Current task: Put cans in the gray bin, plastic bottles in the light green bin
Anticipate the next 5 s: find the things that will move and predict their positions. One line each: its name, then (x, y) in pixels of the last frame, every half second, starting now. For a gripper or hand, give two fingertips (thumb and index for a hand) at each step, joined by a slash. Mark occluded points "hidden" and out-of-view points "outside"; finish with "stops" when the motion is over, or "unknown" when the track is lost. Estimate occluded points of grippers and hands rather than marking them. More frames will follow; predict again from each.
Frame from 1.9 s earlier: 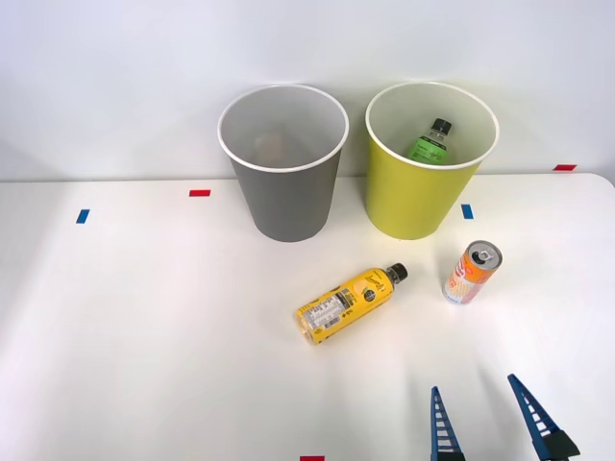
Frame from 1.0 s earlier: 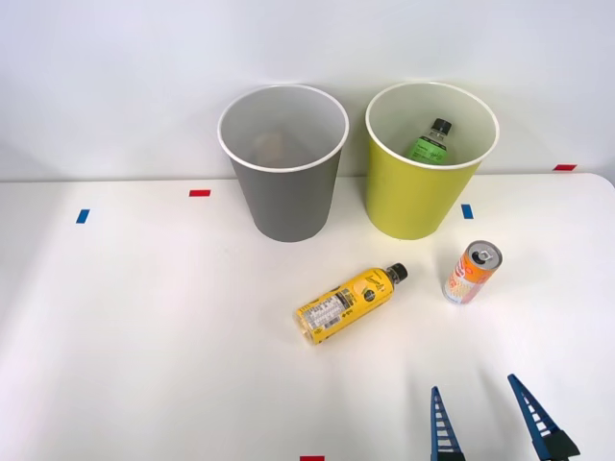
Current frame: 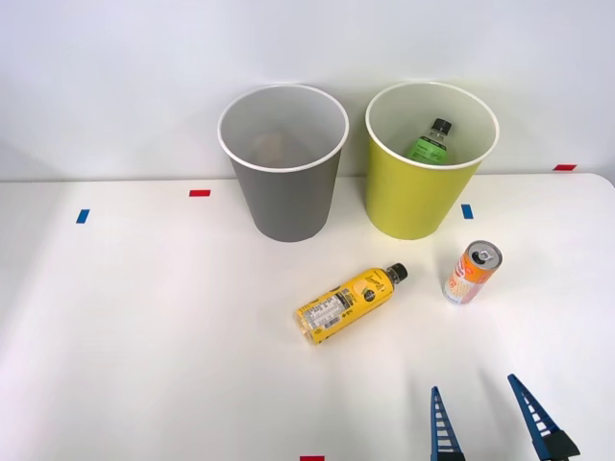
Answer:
orange drink can: (472, 273) (472, 273) (472, 273) (442, 294) (363, 351) stops
human hand: outside outside outside (457, 309)/(419, 270) (371, 367)/(339, 342) outside outside outside outside outside outside
robot's right gripper: (438, 391)/(509, 380) (438, 391)/(509, 380) (438, 391)/(509, 380) (438, 391)/(509, 380) (438, 391)/(509, 380) (438, 391)/(509, 380) (438, 391)/(509, 380) (438, 391)/(509, 380) (438, 391)/(509, 380) (433, 403)/(502, 390) (406, 428)/(468, 389)

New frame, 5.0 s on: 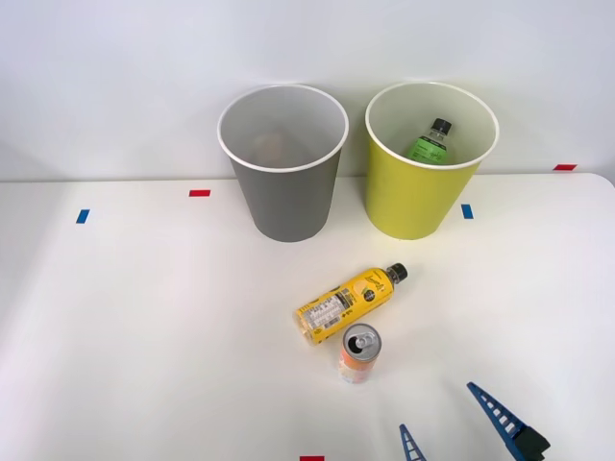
orange drink can: (359, 353) (359, 353) (359, 353) (360, 354) (364, 349) (359, 304) (331, 217) (302, 118) (289, 71) (277, 83) (276, 150)
robot's right gripper: (406, 428)/(468, 389) (365, 400)/(424, 358) (334, 368)/(390, 328) (332, 349)/(372, 321) (355, 334)/(357, 333) (350, 283)/(352, 282) (324, 180)/(325, 180) (294, 70)/(296, 69) (280, 39)/(281, 39) (268, 32)/(269, 32) (243, 43)/(293, 32)

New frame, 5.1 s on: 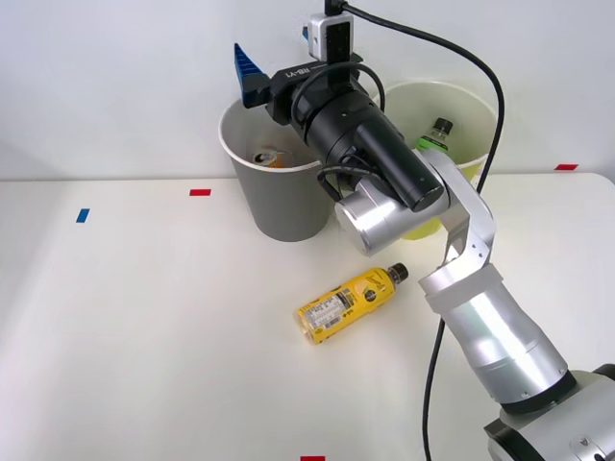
robot's right gripper: (240, 46)/(304, 31) (309, 99)/(374, 80) (375, 189)/(439, 169) (435, 268)/(496, 261) (458, 310)/(518, 315) (463, 319)/(524, 325) (440, 308)/(500, 312) (432, 363)/(501, 354) (437, 408)/(511, 402) (432, 420)/(506, 413) (429, 421)/(504, 413)

